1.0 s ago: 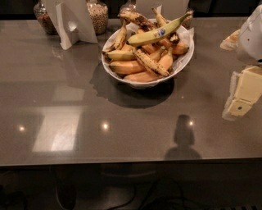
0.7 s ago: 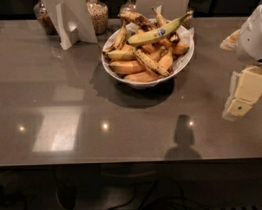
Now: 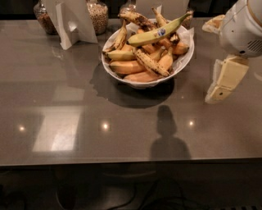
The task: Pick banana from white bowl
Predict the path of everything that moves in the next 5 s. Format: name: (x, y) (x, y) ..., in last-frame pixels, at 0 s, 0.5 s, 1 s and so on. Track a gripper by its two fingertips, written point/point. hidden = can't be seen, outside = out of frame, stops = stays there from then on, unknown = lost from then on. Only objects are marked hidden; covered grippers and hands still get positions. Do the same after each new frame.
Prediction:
brown-spotted banana: (150, 63) (150, 63) (150, 63) (150, 63) (150, 63) (150, 63) (150, 63) (150, 63) (150, 63) (151, 62) (154, 58)
robot gripper: (209, 102)/(203, 28) (194, 83)/(186, 12) (181, 64)/(175, 0) (168, 43)/(165, 3) (160, 32)/(158, 12) (158, 39)/(156, 12) (157, 43)/(155, 11) (157, 45)/(154, 13) (156, 47)/(154, 18) (156, 49)/(154, 23) (156, 47)/(153, 29)

